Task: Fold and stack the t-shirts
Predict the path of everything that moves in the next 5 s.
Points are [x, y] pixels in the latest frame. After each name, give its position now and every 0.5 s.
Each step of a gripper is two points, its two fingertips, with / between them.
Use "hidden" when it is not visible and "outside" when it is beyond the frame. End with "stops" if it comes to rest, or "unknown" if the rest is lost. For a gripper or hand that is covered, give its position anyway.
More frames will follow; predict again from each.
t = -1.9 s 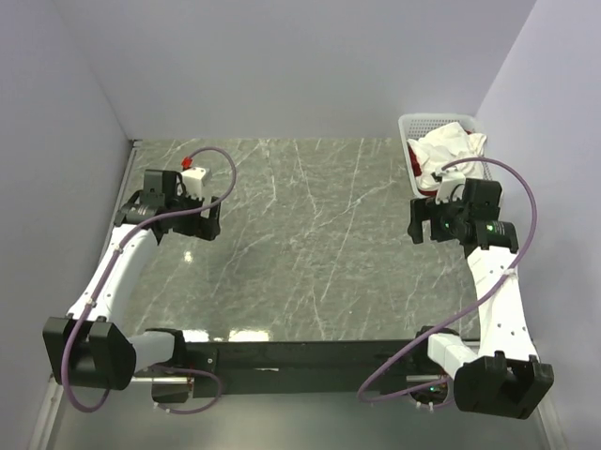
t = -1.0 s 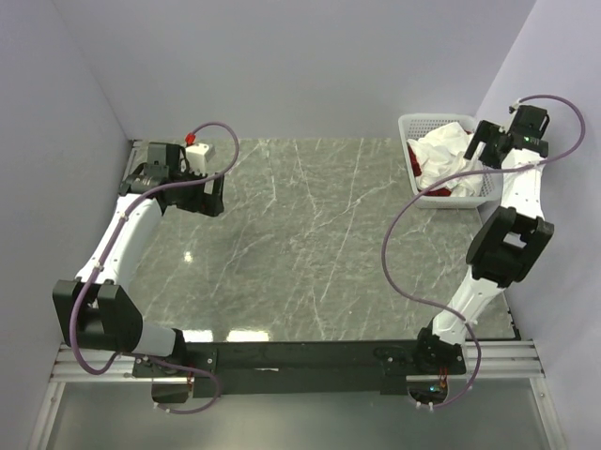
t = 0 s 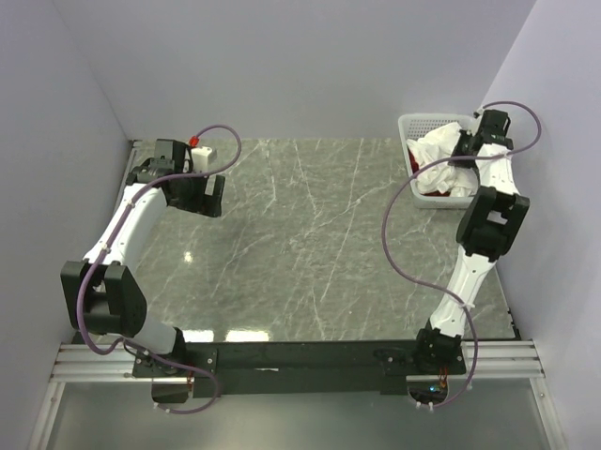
white t-shirt: [446, 159] [443, 156] [428, 160] [372, 171] [329, 210] [309, 206] [303, 228] [300, 235] [300, 235] [289, 217] [273, 241]
robot's left gripper: [191, 206]/[220, 213] [194, 203]/[223, 208] [177, 174]/[206, 174] [158, 159]/[187, 156] [156, 160]/[184, 158] [162, 167]/[189, 166] [200, 193]/[222, 199] [249, 195]/[268, 200] [265, 204]/[275, 204] [225, 172]/[225, 172] [174, 264]/[192, 278]
robot's right gripper: [449, 163]/[449, 163] [466, 130]/[466, 130] [460, 27]/[460, 27] outside [331, 42]/[331, 42] [299, 157]/[315, 142] [331, 201]/[351, 192] [320, 215]/[338, 210] [307, 227]/[319, 223] [346, 175]/[346, 175] [365, 269]/[377, 256]

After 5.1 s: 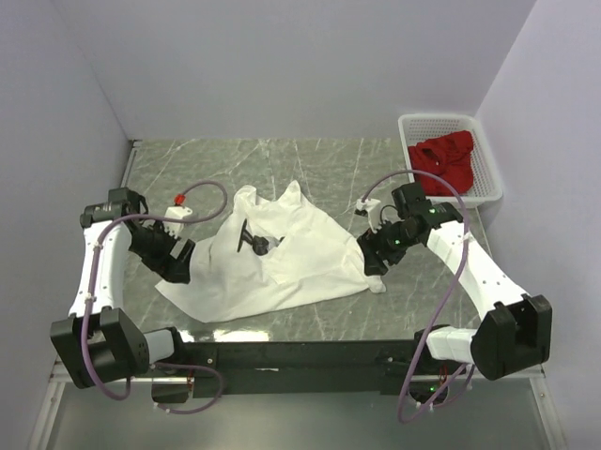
white t-shirt: [269, 262] [269, 262] [269, 262] [269, 262] [269, 262] [269, 262] [269, 262] [272, 256] [278, 249] [282, 247] [287, 245]
robot's left gripper: [170, 264]/[189, 280] [177, 237]/[195, 241] [165, 244]/[185, 242] [161, 243]/[181, 242] [161, 244]/[181, 243] [162, 244]/[182, 243] [163, 243]/[182, 242] [163, 247]/[180, 249] [160, 253]/[168, 268] [199, 289]/[195, 308] [204, 296]/[202, 309]
robot's right gripper: [365, 273]/[378, 259] [331, 225]/[336, 221] [297, 222]/[303, 217] [292, 232]/[298, 226] [289, 226]/[296, 220] [295, 228]/[302, 222] [296, 235]/[301, 232] [301, 233]/[301, 233] [377, 201]/[377, 201] [375, 216]/[375, 216] [376, 218]/[376, 218]

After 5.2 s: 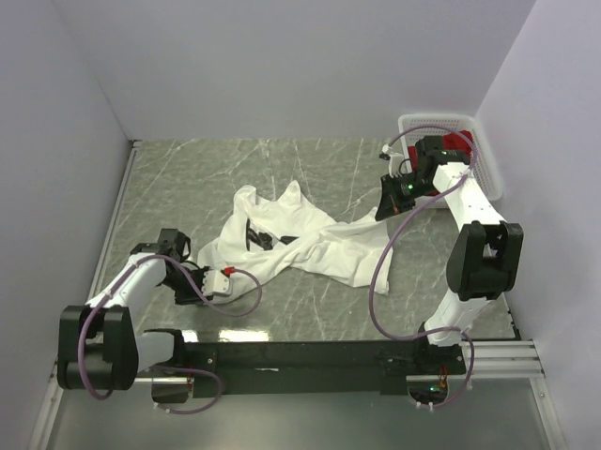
white t-shirt: [288, 245] [288, 245] [288, 245] [289, 243] [303, 196] [299, 150] [288, 191] [278, 235] [270, 253] [267, 233] [266, 234]
robot's left gripper: [204, 295]/[203, 303] [205, 284]/[204, 290] [205, 290]/[203, 301] [204, 285]/[204, 285] [160, 174]/[160, 174] [97, 123]/[97, 123] [25, 98]/[25, 98] [111, 155]/[111, 155] [166, 189]/[166, 189] [165, 168]/[172, 171] [150, 185]/[167, 191]
robot's right gripper: [377, 219]/[377, 219] [377, 220]/[377, 220] [377, 220]/[377, 220] [377, 219]/[377, 219] [400, 142]/[400, 142] [458, 81]/[458, 81] [570, 95]/[570, 95] [403, 100]/[403, 100] [354, 144]/[354, 144] [337, 128]/[349, 120] [343, 158]/[358, 145]

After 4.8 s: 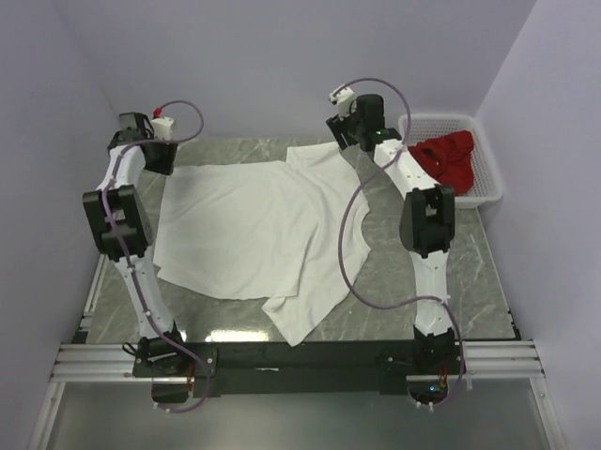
robot's left gripper: [156, 166]/[172, 171] [166, 249]/[176, 252] [163, 258]/[172, 259] [152, 273]/[161, 273] [160, 280]/[160, 280] [139, 301]/[139, 301] [132, 266]/[144, 267] [165, 236]/[175, 237] [170, 252]/[179, 252] stops
robot's right gripper: [337, 137]/[353, 126] [335, 231]/[341, 224] [334, 266]/[338, 262] [336, 270]/[341, 267] [340, 272]/[344, 269] [348, 277]/[351, 273] [346, 277]/[350, 272] [342, 289]/[345, 284] [368, 295]/[370, 292] [346, 291]/[347, 287] [347, 314]/[348, 310]

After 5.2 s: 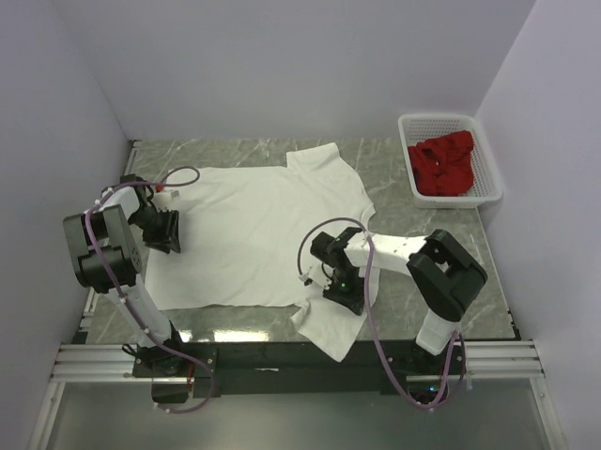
robot's left gripper: [169, 252]/[179, 251] [167, 247]/[179, 247] [167, 246]/[178, 246] [166, 259]/[178, 259] [154, 166]/[173, 166] [160, 169]/[178, 167] [163, 176]/[181, 174] [168, 194]/[185, 193] [156, 215]/[173, 224] [155, 297]/[164, 310] [156, 305]/[164, 322]
robot's right gripper: [359, 314]/[360, 311] [350, 292]/[351, 286] [363, 256]/[366, 253] [364, 264]/[367, 261] [350, 143]/[362, 139] [339, 149]/[353, 146] [335, 142]/[349, 135] [348, 179]/[359, 169] [358, 202]/[366, 194] [358, 319]/[358, 307] [355, 339]/[353, 325]

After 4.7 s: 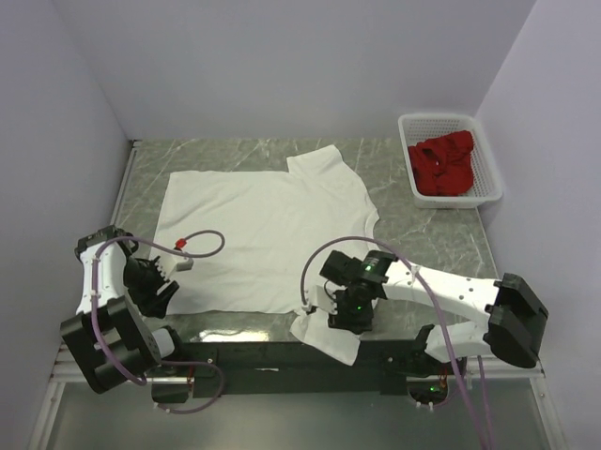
white t-shirt: [270, 247] [270, 247] [270, 247] [270, 247] [270, 247] [270, 246] [271, 240] [272, 235] [272, 228] [270, 222] [269, 219]
robot's left gripper: [156, 300]/[164, 316] [154, 298]/[163, 316] [153, 285]/[164, 303] [153, 277]/[166, 294] [156, 288]/[162, 303] [163, 300]/[165, 317] [162, 306]/[162, 306] [155, 286]/[155, 286] [154, 266]/[154, 266] [161, 251]/[161, 251] [163, 240]/[163, 240]
robot's right gripper: [356, 333]/[355, 320] [351, 338]/[350, 324] [351, 336]/[353, 323] [354, 343]/[356, 333] [355, 336]/[355, 336] [357, 331]/[357, 331] [352, 317]/[352, 317] [354, 297]/[354, 297] [357, 273]/[357, 273] [356, 236]/[356, 236] [351, 221]/[351, 221]

